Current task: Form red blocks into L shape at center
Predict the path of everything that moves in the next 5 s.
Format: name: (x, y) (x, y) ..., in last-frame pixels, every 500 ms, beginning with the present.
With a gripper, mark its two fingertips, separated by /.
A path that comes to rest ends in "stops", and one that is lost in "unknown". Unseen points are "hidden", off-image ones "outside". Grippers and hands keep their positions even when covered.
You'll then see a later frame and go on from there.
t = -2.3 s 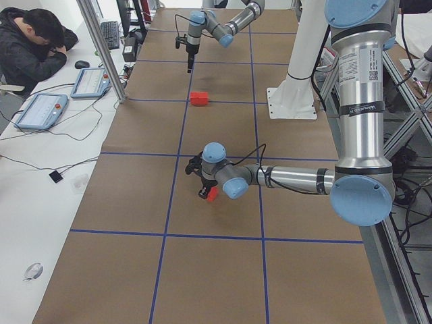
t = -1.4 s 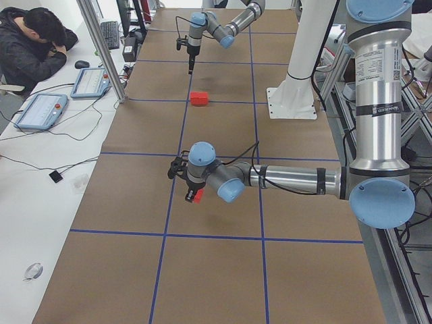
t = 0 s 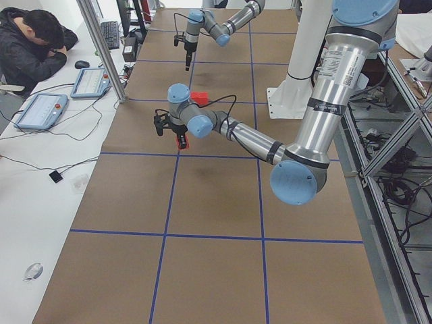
red block: (182, 142) (185, 130) (187, 118) (189, 108) (187, 105) (186, 104) (185, 104) (187, 104) (188, 103) stops
robot's left gripper: (182, 148)/(179, 139) (190, 132)/(185, 126) (192, 120)/(187, 115) (191, 111)/(186, 106) (190, 109)/(185, 103) (189, 107)/(181, 104) (190, 107)/(181, 106) (194, 109)/(186, 107) stops
robot's right gripper: (187, 70)/(188, 63) (185, 60)/(187, 53) (184, 56)/(186, 49) stops

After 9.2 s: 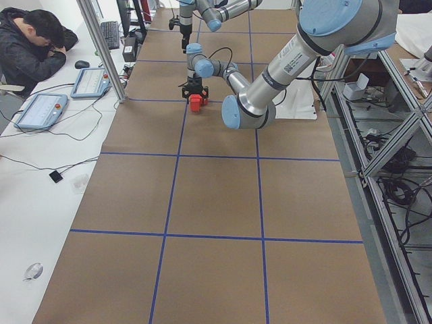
robot's left gripper: (202, 104)/(189, 104) (202, 103)/(187, 103) (200, 98)/(184, 98) (206, 105)/(191, 101) (194, 122)/(182, 113) (180, 146)/(175, 133) (163, 174)/(166, 157) (159, 187)/(165, 169) (165, 208)/(171, 189) (180, 226)/(186, 204) (186, 233)/(189, 209)
robot's right gripper: (185, 53)/(187, 46) (185, 53)/(187, 46) (185, 53)/(187, 45) (184, 52)/(187, 45) (183, 42)/(185, 34) (184, 23)/(186, 17) (188, 10)/(192, 5) (198, 8)/(200, 3) (201, 9)/(203, 4) (201, 8)/(203, 3) (202, 5)/outside

